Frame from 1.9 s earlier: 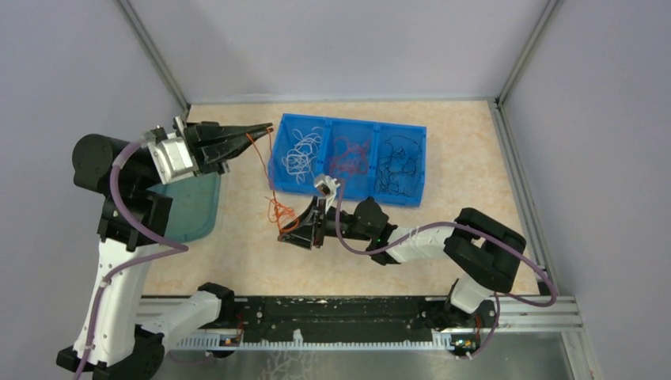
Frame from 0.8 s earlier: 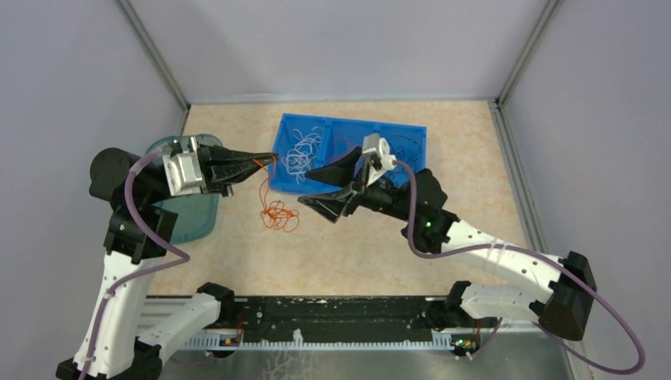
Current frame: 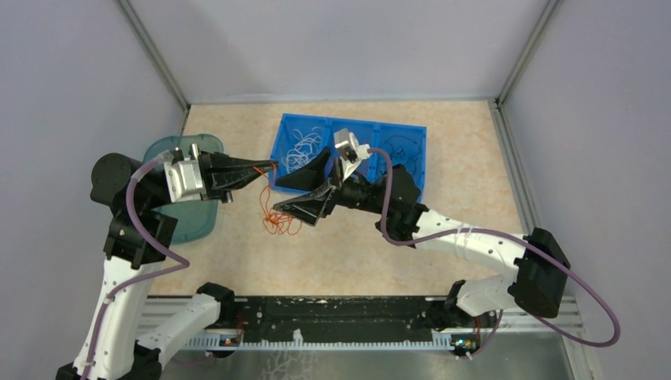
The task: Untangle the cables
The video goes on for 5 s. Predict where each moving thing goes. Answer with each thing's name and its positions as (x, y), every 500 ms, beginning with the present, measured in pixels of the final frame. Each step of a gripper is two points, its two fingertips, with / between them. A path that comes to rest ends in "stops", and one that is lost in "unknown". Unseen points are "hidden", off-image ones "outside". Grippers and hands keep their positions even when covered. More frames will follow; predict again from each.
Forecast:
long orange cable: (274, 209) (277, 220) (276, 216) (273, 217) (271, 217) (261, 216) (259, 206) (252, 185) (245, 175) (266, 189) (309, 172)
short orange cable: (280, 222) (285, 240) (282, 232) (279, 236) (275, 241) (258, 243) (254, 239) (256, 256) (242, 282) stops
robot's left gripper: (278, 163)/(278, 163) (278, 163)/(278, 163) (279, 163)/(279, 163) (280, 164)/(280, 164) (282, 165)/(282, 165) (281, 147)/(281, 147) (278, 139)/(278, 139) (257, 111)/(257, 111) (223, 88)/(223, 88) (265, 107)/(265, 107) (315, 117)/(315, 117)
robot's right gripper: (273, 204)/(274, 182) (266, 205)/(267, 183) (264, 208)/(263, 187) (252, 210)/(250, 192) (242, 217)/(241, 200) (236, 235)/(236, 221) (236, 248)/(238, 236) (259, 260)/(262, 249) (272, 262)/(275, 255) (305, 222)/(316, 209) (360, 178)/(381, 170)

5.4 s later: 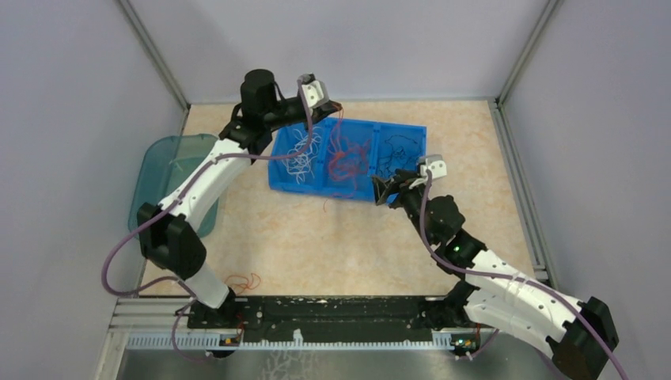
long orange cable: (341, 160) (346, 145) (347, 157) (348, 165) stops
short orange cable: (242, 282) (242, 282) (242, 282) (242, 282) (242, 282) (242, 283) (240, 283) (246, 280) (275, 217) (320, 162) (343, 163)
robot's left gripper: (341, 107)/(341, 107) (342, 74)/(342, 74) (350, 116)/(352, 124) (345, 101)/(352, 130) (322, 114)/(329, 142) (239, 111)/(263, 134) (234, 124)/(259, 143) (234, 130)/(259, 149) (234, 131)/(259, 149) (236, 140)/(260, 158) (239, 149)/(262, 166)
robot's right gripper: (373, 174)/(396, 168) (377, 171)/(400, 166) (378, 171)/(400, 167) (379, 174)/(400, 170) (361, 178)/(382, 170) (274, 249)/(279, 228) (255, 294)/(260, 279) (253, 276)/(253, 276) (291, 209)/(292, 209) (330, 161)/(330, 161) (352, 139)/(362, 135)

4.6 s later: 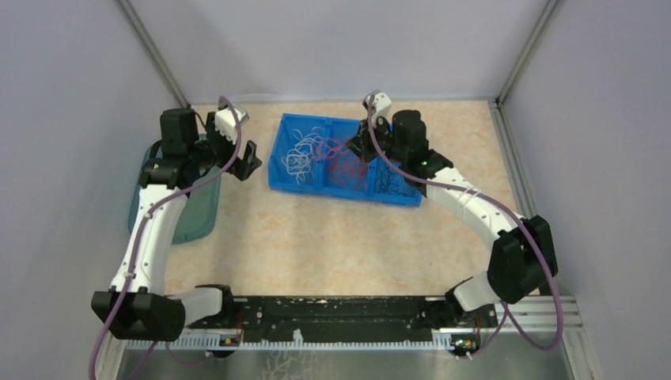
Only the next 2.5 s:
short orange cable: (333, 150) (347, 168) stops
robot's left gripper: (236, 143)/(260, 162) (239, 148)/(263, 166) (241, 156)/(266, 170) (248, 182)/(272, 191) (240, 189)/(266, 195) (238, 176)/(264, 182)
robot's right gripper: (344, 144)/(344, 144) (349, 143)/(370, 134) (387, 140)/(421, 139) (463, 188)/(492, 205) (447, 189)/(477, 198) (443, 182)/(473, 189)

